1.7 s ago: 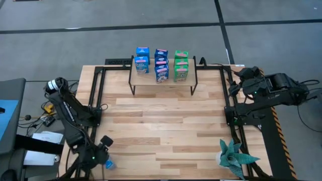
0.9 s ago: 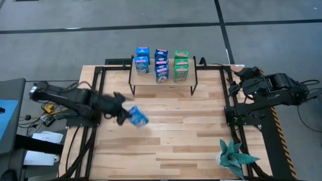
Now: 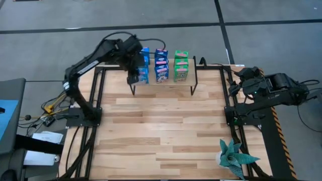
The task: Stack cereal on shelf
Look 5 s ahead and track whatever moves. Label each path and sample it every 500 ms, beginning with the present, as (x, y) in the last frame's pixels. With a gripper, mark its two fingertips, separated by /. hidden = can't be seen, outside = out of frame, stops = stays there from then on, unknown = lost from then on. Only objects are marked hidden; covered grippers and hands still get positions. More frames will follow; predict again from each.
robot's left gripper: (139, 71)/(139, 75) (140, 68)/(140, 73) (139, 68)/(139, 72) (139, 68)/(140, 72) (139, 67)/(139, 72) (139, 67)/(139, 71) (140, 67)/(140, 72) (139, 67)/(139, 72) (138, 66)/(139, 72) (137, 66)/(137, 73) (132, 64)/(134, 72)

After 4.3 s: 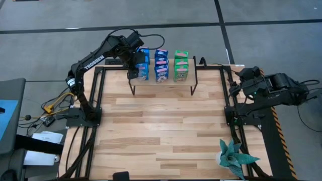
robot's left gripper: (138, 66)/(138, 73) (133, 66)/(134, 74) (130, 54)/(134, 62) (128, 65)/(129, 75) (122, 69)/(126, 76) (124, 82)/(128, 87) (126, 89)/(130, 93) (126, 92)/(130, 96) (124, 95)/(128, 99) stops
robot's right gripper: (227, 80)/(235, 74) (227, 80)/(235, 74) (225, 80)/(232, 74) (198, 84)/(203, 76) (225, 69)/(230, 61) (228, 77)/(231, 72) (215, 87)/(219, 81) (211, 90)/(215, 84) stops

